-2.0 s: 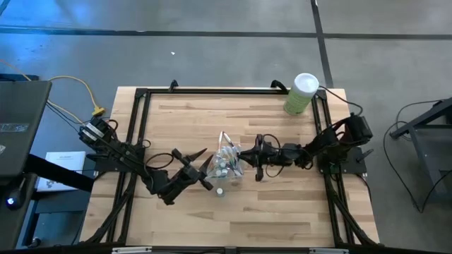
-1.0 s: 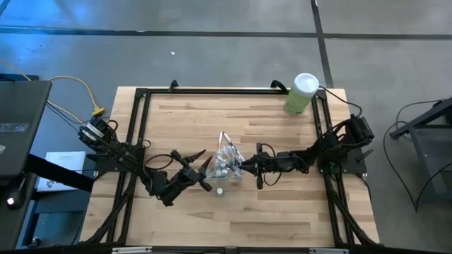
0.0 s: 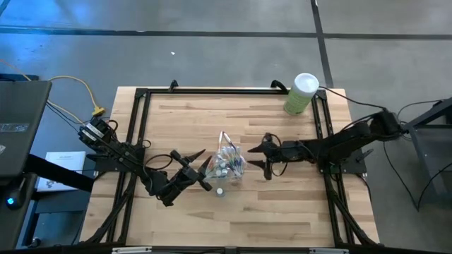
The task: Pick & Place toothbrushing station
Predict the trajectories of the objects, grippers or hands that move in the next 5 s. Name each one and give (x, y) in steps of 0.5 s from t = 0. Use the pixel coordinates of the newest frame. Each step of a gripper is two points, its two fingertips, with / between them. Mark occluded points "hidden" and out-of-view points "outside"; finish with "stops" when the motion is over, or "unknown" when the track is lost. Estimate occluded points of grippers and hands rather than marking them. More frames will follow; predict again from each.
white and purple toothbrush: (232, 144) (232, 144) (232, 144) (232, 144) (232, 144) (231, 145) (230, 145) (237, 136) (240, 135) (237, 144) (234, 152)
robot's left gripper: (206, 150)/(211, 155) (205, 148)/(211, 153) (206, 147)/(211, 152) (206, 146)/(211, 151) (205, 146)/(211, 151) (205, 146)/(210, 152) (205, 148)/(210, 153) (205, 149)/(210, 155) (211, 155)/(215, 161) (228, 174)/(230, 177) (230, 169)/(231, 169)
robot's right gripper: (246, 162)/(247, 153) (250, 165)/(252, 157) (246, 161)/(248, 153) (244, 163)/(246, 155) (239, 164)/(241, 156) (238, 159)/(240, 154) (243, 152)/(243, 151) (250, 144)/(250, 144) (257, 141)/(257, 141) (254, 157)/(254, 157) (251, 161)/(251, 161)

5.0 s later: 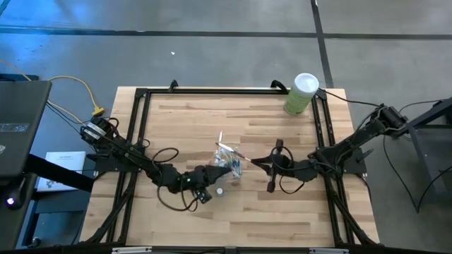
white and purple toothbrush: (234, 152) (231, 154) (231, 155) (231, 155) (232, 156) (224, 149) (213, 145) (210, 153) (212, 162) (215, 166) (218, 167)
robot's left gripper: (230, 169)/(231, 169) (233, 155)/(233, 156) (233, 151)/(232, 152) (233, 152)/(233, 153) (233, 154)/(233, 154) (219, 149)/(220, 150) (201, 141)/(201, 142) (195, 158)/(195, 159) (209, 166)/(209, 167) (209, 170)/(209, 171) (212, 167)/(212, 168)
robot's right gripper: (251, 161)/(251, 161) (248, 162)/(248, 162) (248, 164)/(248, 163) (249, 163)/(249, 163) (248, 165)/(249, 162) (255, 162)/(258, 150) (255, 162)/(258, 151) (252, 165)/(254, 154) (248, 165)/(250, 154) (246, 169)/(247, 158) (246, 169)/(247, 158)

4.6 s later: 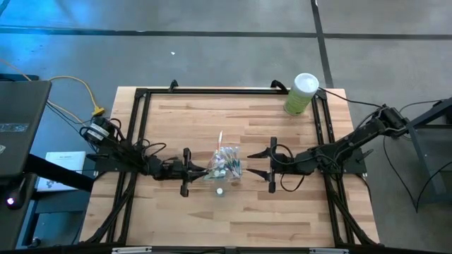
robot's left gripper: (209, 170)/(209, 171) (213, 167)/(213, 168) (213, 170)/(213, 172) (213, 169)/(213, 172) (213, 171)/(213, 173) (209, 166)/(209, 169) (203, 166)/(205, 174) (201, 166)/(203, 175) (213, 188)/(214, 199) (218, 195)/(217, 205) (220, 187)/(220, 196)
robot's right gripper: (246, 169)/(247, 158) (246, 169)/(247, 158) (246, 169)/(247, 158) (246, 168)/(247, 157) (246, 167)/(247, 156) (246, 167)/(247, 156) (252, 157)/(254, 147) (271, 159)/(274, 150) (272, 159)/(274, 150) (266, 166)/(268, 157) (261, 174)/(263, 165)

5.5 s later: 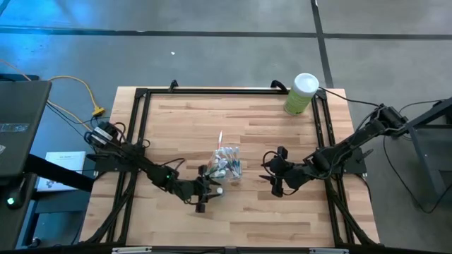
small white-capped bottle: (220, 192) (220, 192) (220, 191) (224, 193) (228, 180) (227, 175) (225, 173) (222, 171) stops
robot's left gripper: (221, 186)/(221, 195) (222, 187)/(221, 195) (221, 189)/(221, 193) (224, 193)/(224, 198) (232, 174)/(233, 178) (228, 168)/(230, 172) (226, 170)/(228, 174) (224, 167)/(226, 171) stops

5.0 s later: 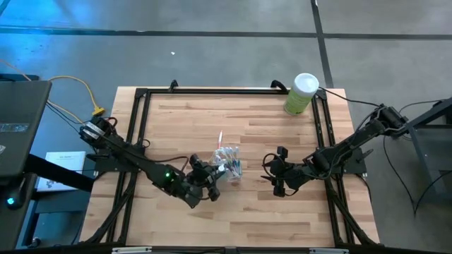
robot's left gripper: (221, 167)/(224, 170) (225, 172)/(227, 176) (222, 167)/(224, 171) (220, 167)/(222, 171) (220, 170)/(224, 176) (224, 172)/(227, 180) (216, 162)/(219, 172) (202, 122)/(207, 128) (204, 124)/(209, 128) (214, 127)/(220, 129) (221, 131)/(227, 133)
robot's right gripper: (261, 176)/(262, 166) (261, 175)/(262, 166) (261, 175)/(262, 166) (261, 175)/(262, 166) (261, 175)/(262, 166) (261, 175)/(262, 166) (263, 171)/(265, 161) (259, 159)/(262, 151) (256, 150)/(260, 142) stops

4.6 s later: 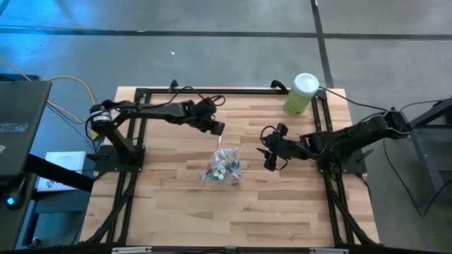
white and pink toothbrush: (220, 145) (220, 145) (220, 145) (212, 147) (200, 151) (187, 154) (182, 156) (183, 160) (184, 157) (190, 146) (199, 133)
robot's left gripper: (214, 127)/(220, 129) (220, 132)/(226, 134) (217, 135)/(223, 138) (212, 138)/(215, 140) (194, 141)/(195, 142) (190, 142)/(190, 142) (189, 144)/(189, 144) (189, 147)/(189, 147) (189, 144)/(189, 144) (185, 136)/(185, 136) (188, 133)/(188, 133)
robot's right gripper: (257, 148)/(260, 139) (258, 148)/(261, 139) (259, 148)/(262, 140) (258, 149)/(261, 141) (259, 149)/(262, 141) (259, 149)/(262, 141) (259, 150)/(262, 142) (259, 151)/(262, 142) (258, 150)/(261, 142) (255, 155)/(258, 146) (254, 157)/(256, 148)

